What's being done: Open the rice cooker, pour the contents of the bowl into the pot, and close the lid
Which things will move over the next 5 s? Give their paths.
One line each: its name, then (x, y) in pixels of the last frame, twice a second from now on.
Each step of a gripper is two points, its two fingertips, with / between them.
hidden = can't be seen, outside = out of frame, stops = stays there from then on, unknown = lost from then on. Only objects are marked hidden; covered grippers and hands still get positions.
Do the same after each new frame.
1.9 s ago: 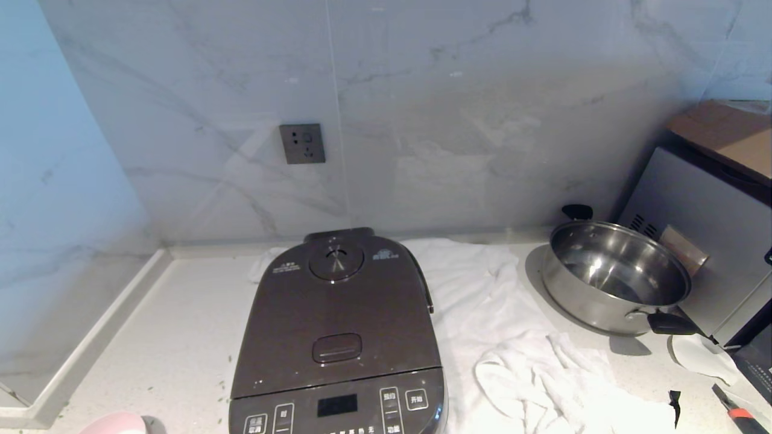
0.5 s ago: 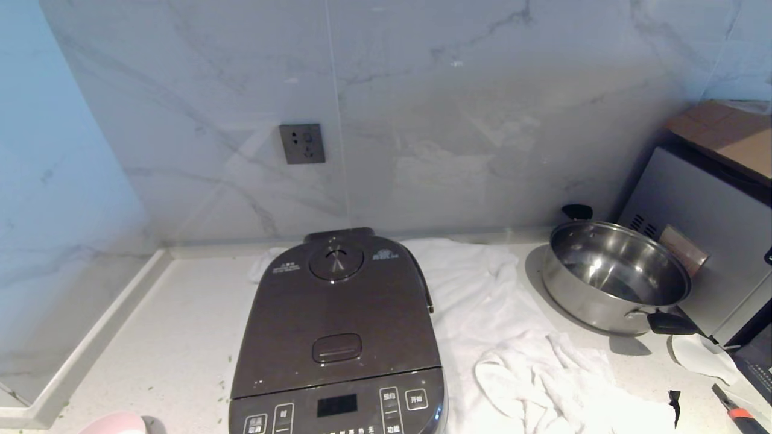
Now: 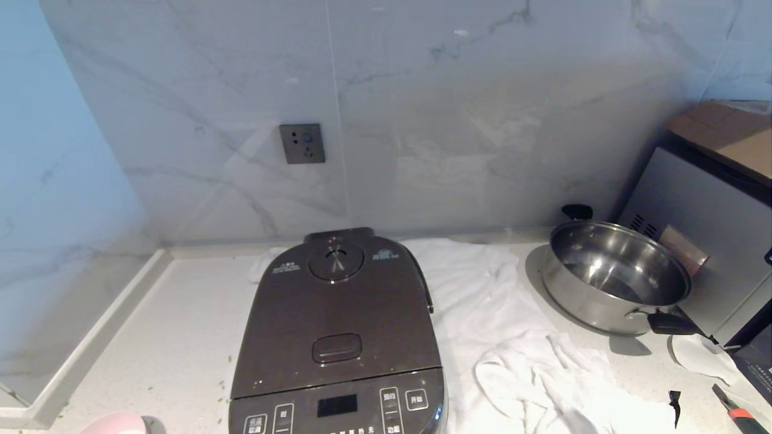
robot's right gripper: outside (592, 230)/(593, 230) (447, 244)/(448, 244) (358, 289)/(359, 288) (313, 331)/(314, 330) (324, 350)/(325, 349) (339, 359)/(340, 358) (349, 343)/(350, 342) stops

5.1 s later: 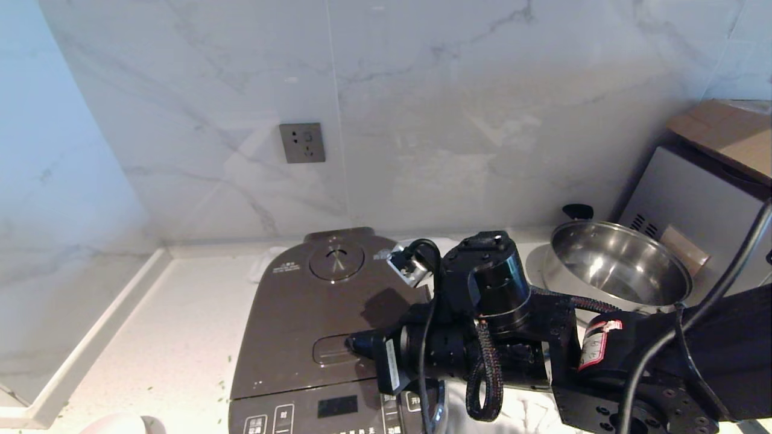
robot's right gripper: (350, 340)/(351, 339) (345, 316)/(346, 315) (343, 328)/(344, 327) (340, 341)/(341, 341) (340, 353)/(341, 352) (342, 361)/(344, 360) (345, 363)/(346, 362) (346, 347)/(347, 347) (350, 337)/(351, 336) (338, 331)/(340, 330) (327, 344)/(328, 344)

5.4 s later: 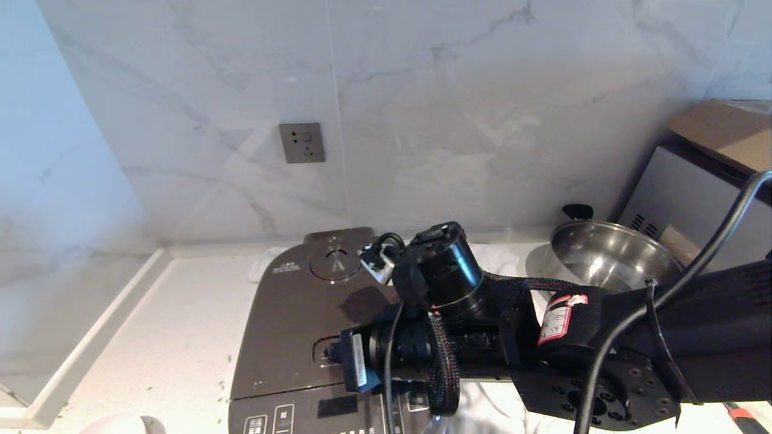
dark brown rice cooker lid: (337, 316) (336, 315) (328, 303) (322, 255) (316, 208) (315, 201) stops
robot's right gripper: (332, 355)/(334, 354) (340, 354)/(341, 354) (334, 310)/(336, 310) (337, 267)/(338, 266) (394, 172)/(395, 172) (550, 61)/(552, 61) (746, 101)/(747, 101) outside outside outside outside

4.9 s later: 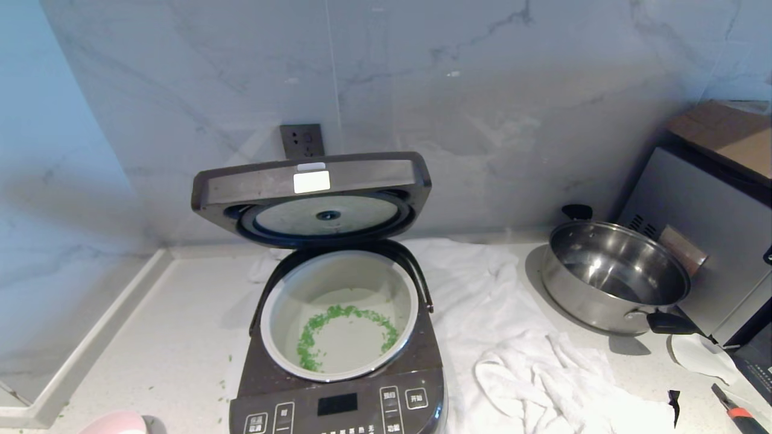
dark brown rice cooker lid: (315, 200) (315, 199) (315, 199) (315, 196) (323, 176) (329, 162) (362, 160) (505, 162) (665, 180) (716, 195) (721, 201)
chrome faucet handle: hidden hidden hidden hidden hidden hidden hidden hidden (57, 298) (126, 270) (118, 278)

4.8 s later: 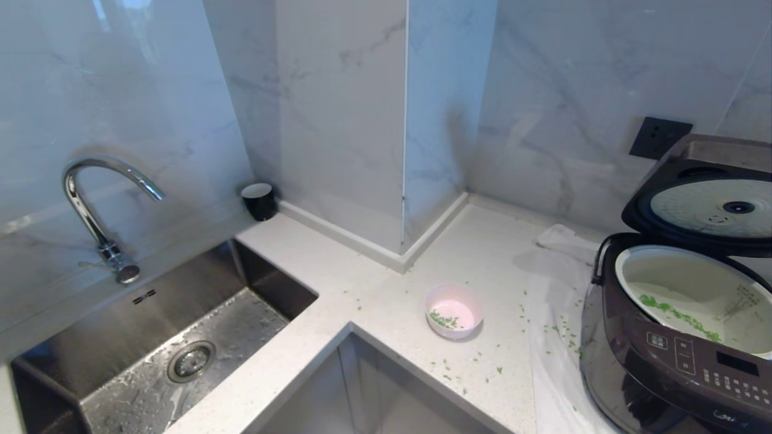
dark brown rice cooker lid: (716, 195) (727, 210) stops
chrome faucet handle: (124, 271) (108, 288) stops
robot's left gripper: outside outside outside outside outside outside (46, 338)/(49, 337) (71, 310)/(73, 309) (73, 297)/(75, 296) (75, 275)/(76, 274) (62, 293)/(64, 292)

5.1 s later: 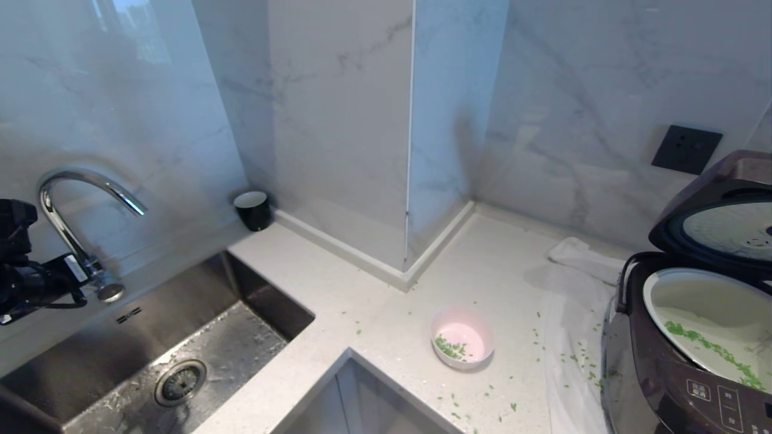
robot's left gripper: (61, 291)/(67, 288) (37, 304)/(81, 280) (46, 307)/(97, 275) (39, 312)/(93, 276) (30, 313)/(84, 276) (30, 313)/(84, 276) (41, 304)/(69, 284) (54, 298)/(59, 294) stops

